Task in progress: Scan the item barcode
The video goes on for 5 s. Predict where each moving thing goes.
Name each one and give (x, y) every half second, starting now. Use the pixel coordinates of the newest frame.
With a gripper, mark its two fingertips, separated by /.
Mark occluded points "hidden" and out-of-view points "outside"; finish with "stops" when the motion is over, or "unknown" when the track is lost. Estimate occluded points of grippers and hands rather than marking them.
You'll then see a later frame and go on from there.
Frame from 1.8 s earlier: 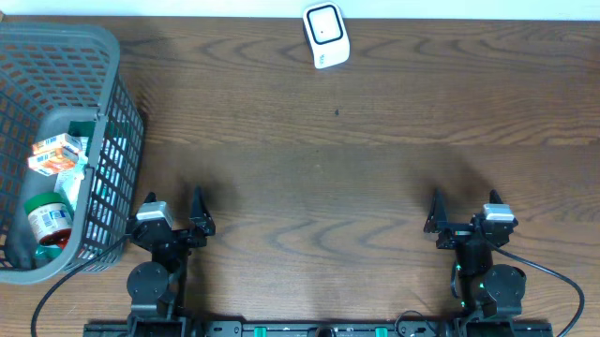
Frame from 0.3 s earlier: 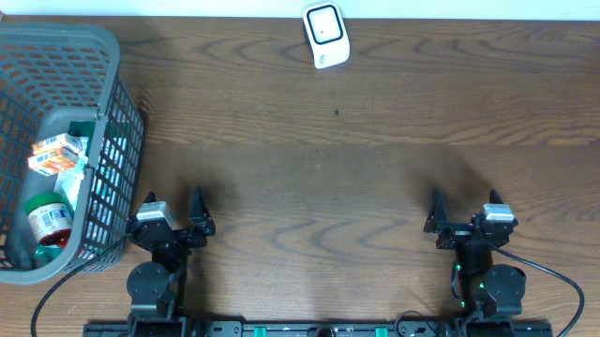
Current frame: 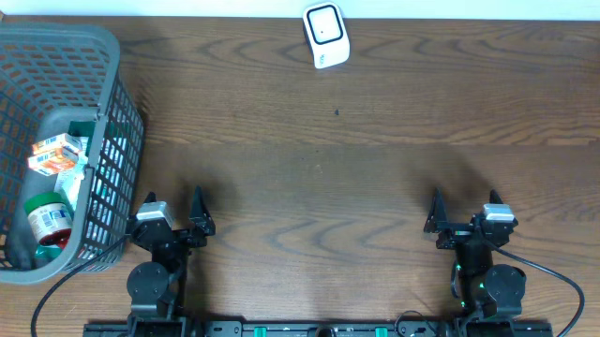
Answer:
robot's left gripper: (155, 195)/(197, 189) (155, 195)/(197, 189) (155, 195)/(197, 189) (155, 195)/(197, 189) (155, 195)/(197, 189) (155, 195)/(197, 189) (183, 203)/(223, 206) (169, 212)/(214, 208) (130, 133)/(188, 127) (140, 143)/(143, 142) (49, 146)/(101, 116)

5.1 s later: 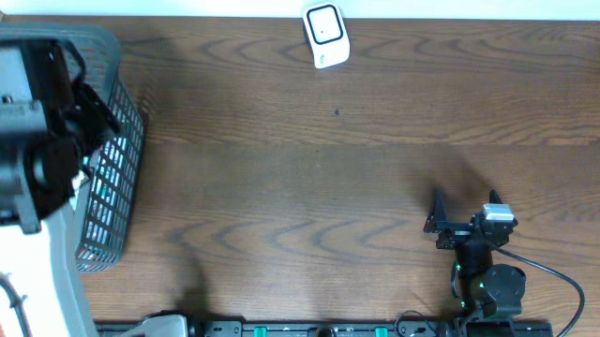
white jar with green lid: hidden (50, 219) (50, 219) (50, 219) (50, 219) (52, 217) (54, 214) hidden hidden (210, 119) (278, 153)
robot's left gripper: (39, 146)/(88, 113) outside/(19, 143) (8, 214)/(48, 174) (26, 218)/(65, 185) (32, 227)/(69, 194) (37, 231)/(73, 198) (48, 231)/(74, 207) outside/(24, 168) outside/(24, 86) (220, 133)/(255, 127) (323, 185)/(351, 188)

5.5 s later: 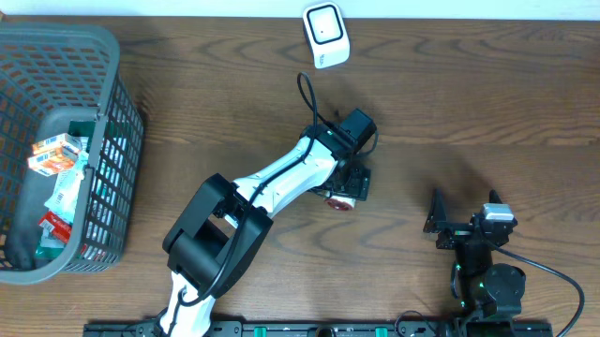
small orange and white box: (57, 145) (57, 145) (57, 145) hidden hidden (57, 145) (57, 145) (57, 146) (68, 141) (142, 139) (218, 149)
small orange and white box: (52, 161) (52, 161) (52, 161) hidden hidden (52, 161) (52, 161) (52, 160) (63, 155) (130, 155) (203, 162)
robot's left gripper: (326, 188)/(361, 194) (325, 177)/(365, 183) (254, 102)/(306, 107) outside/(48, 72) outside/(23, 107) (29, 158)/(49, 118) (37, 165)/(51, 125) (49, 162)/(55, 143) (24, 139)/(28, 123) (59, 128)/(71, 109) (217, 165)/(235, 159)

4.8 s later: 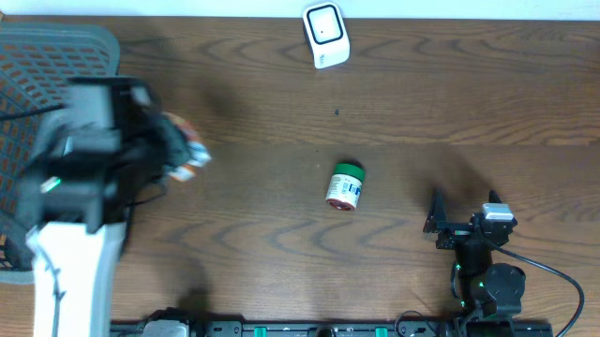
white jar with green lid: (345, 186) (345, 186) (349, 187) (351, 187) (346, 187) (346, 186) (344, 186) (348, 186) (382, 187) (424, 188) (419, 194)
small orange and white box: (186, 139) (266, 166) (311, 185) (324, 190) (308, 176) (278, 161) (265, 157) (265, 157) (311, 159) (368, 160) (375, 179)
small orange and white box: (171, 154) (251, 172) (297, 186) (310, 190) (293, 177) (263, 164) (250, 161) (250, 161) (296, 162) (352, 163) (360, 183)
robot's left gripper: (172, 151)/(189, 142) (262, 162)/(279, 161) (304, 187)/(319, 191) (313, 186)/(328, 190) (295, 178)/(311, 182) (251, 153)/(269, 154) (246, 154)/(266, 154) (247, 154)/(266, 154) (266, 151)/(285, 151) (348, 154)/(367, 155) (355, 176)/(373, 178)
robot's right gripper: (438, 190)/(488, 192) (438, 190)/(488, 192) (436, 191)/(486, 192) (436, 190)/(484, 192) (440, 191)/(490, 192) (399, 167)/(431, 172) (340, 177)/(376, 185) (333, 192)/(357, 195) (394, 184)/(416, 188) (412, 191)/(435, 195) (408, 201)/(431, 204)

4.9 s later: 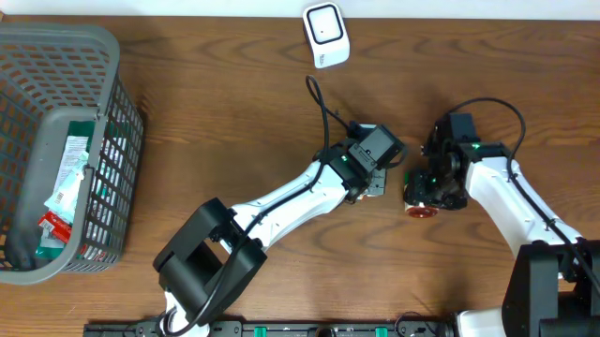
robot's left gripper: (355, 175)/(374, 177) (361, 184)/(380, 185) (358, 186)/(387, 187) (353, 185)/(391, 187) (344, 160)/(385, 162) (187, 125)/(236, 113) outside/(20, 112) (22, 189)/(65, 158) (54, 194)/(96, 171) (63, 189)/(102, 166) (41, 185)/(78, 158)
robot's right gripper: (409, 198)/(432, 201) (404, 199)/(426, 202) (399, 198)/(428, 201) (399, 193)/(436, 198) (407, 154)/(449, 160) (438, 147)/(483, 158) stops

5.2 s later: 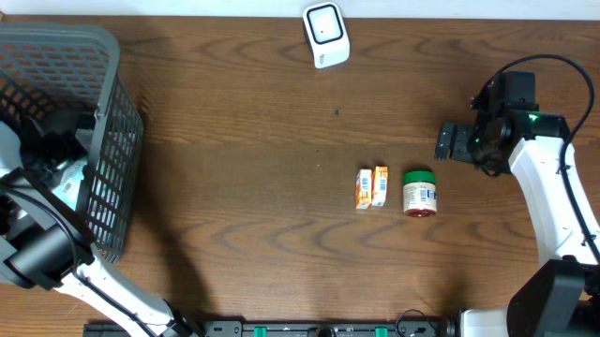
red stick sachet: hidden hidden (76, 233) (76, 232) (78, 231) (79, 229) (80, 228) (81, 215) (61, 189) (58, 188) (85, 211)
robot's left gripper: (50, 186)/(86, 159) (42, 177)/(76, 145) (28, 197)/(49, 164) (56, 239)/(72, 208) (74, 234)/(80, 220) (6, 181)/(13, 161) (50, 226)/(67, 183) (89, 220)/(95, 209) (77, 209)/(78, 205) (45, 156)/(47, 153) (30, 173)/(70, 131)

